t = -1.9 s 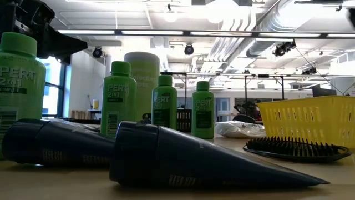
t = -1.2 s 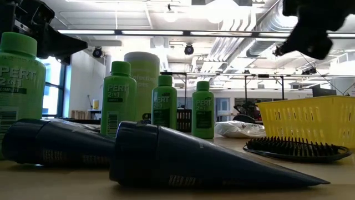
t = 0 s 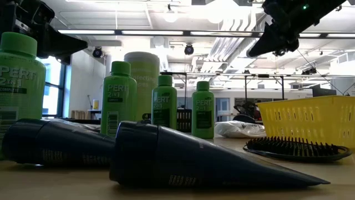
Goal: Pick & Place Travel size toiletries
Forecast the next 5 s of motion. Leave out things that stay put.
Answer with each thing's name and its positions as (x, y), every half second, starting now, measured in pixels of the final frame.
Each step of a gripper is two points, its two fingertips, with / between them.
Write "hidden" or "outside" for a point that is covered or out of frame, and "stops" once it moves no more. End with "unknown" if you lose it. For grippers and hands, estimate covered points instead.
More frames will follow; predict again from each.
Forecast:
robot's right gripper: (250, 56)/(250, 56) (248, 59)/(248, 59) (248, 62)/(249, 62) (270, 91)/(270, 91) (271, 105)/(275, 105) (276, 112)/(279, 112) (284, 116)/(284, 116) (277, 131)/(277, 131) (258, 128)/(258, 128) (248, 112)/(248, 112) (249, 117)/(249, 117)

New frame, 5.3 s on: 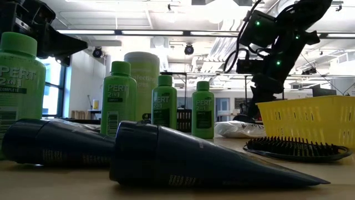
robot's right gripper: (249, 117)/(249, 117) (248, 120)/(250, 116) (248, 126)/(248, 120) (248, 127)/(249, 122) (249, 127)/(250, 124) (250, 128)/(250, 127) (246, 119)/(246, 119) (245, 107)/(246, 107) (249, 115)/(255, 113) (252, 130)/(257, 127) (252, 133)/(255, 131)

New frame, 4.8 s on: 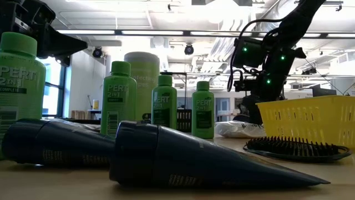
dark item in clear plastic bag: hidden hidden (250, 115) (237, 89) (225, 63) (213, 37) hidden hidden (201, 0) hidden hidden
robot's left gripper: (86, 48)/(86, 48) (86, 48)/(86, 48) (86, 49)/(86, 48) (86, 48)/(86, 48) (86, 48)/(86, 48) (88, 42)/(85, 39) (89, 29)/(79, 19) (88, 10)/outside (104, 19)/(98, 7) (131, 14)/(127, 1) (163, 12)/outside
robot's right gripper: (252, 134)/(257, 131) (254, 132)/(254, 132) (247, 111)/(247, 111) (240, 79)/(240, 79) (230, 57)/(230, 57) (216, 25)/(216, 25) (215, 1)/(215, 1) outside outside outside outside

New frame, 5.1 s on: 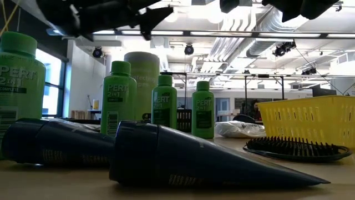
robot's left gripper: (169, 10)/outside (189, 7)/outside outside outside (191, 0)/outside outside outside outside outside (179, 3)/(178, 1) (170, 7)/(169, 4)
robot's right gripper: outside outside outside outside outside outside outside outside outside outside/(214, 10) outside/(214, 14)

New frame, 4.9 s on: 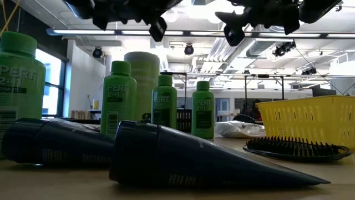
dark item in clear plastic bag: hidden (167, 12) (144, 25) hidden (19, 16) hidden hidden hidden hidden hidden hidden
robot's left gripper: (173, 3)/outside (163, 23)/(162, 21) (121, 14)/(120, 10) outside outside outside outside outside outside outside outside
robot's right gripper: outside/(214, 14) outside/(214, 13) (220, 3)/(212, 16) (220, 3)/(212, 15) (220, 3)/(213, 15) (217, 13)/(210, 24) stops

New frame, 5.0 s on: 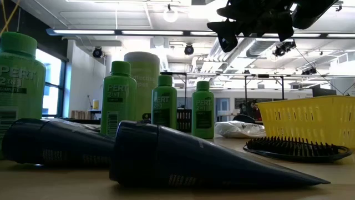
robot's left gripper: outside (96, 37)/(96, 31) (131, 49)/(133, 47) (145, 63)/(146, 62) (156, 61)/(157, 59) (143, 27)/(141, 24) (114, 24)/(110, 21) (91, 3)/outside (92, 11)/(87, 7) stops
robot's right gripper: (215, 14)/(208, 25) (215, 14)/(208, 25) (215, 14)/(207, 26) (207, 27)/(204, 35) (208, 37)/(206, 45) (207, 34)/(205, 44) (207, 17)/(203, 29) (208, 14)/(203, 26) (207, 22)/(204, 33) (205, 26)/(204, 36) (203, 65)/(201, 72)

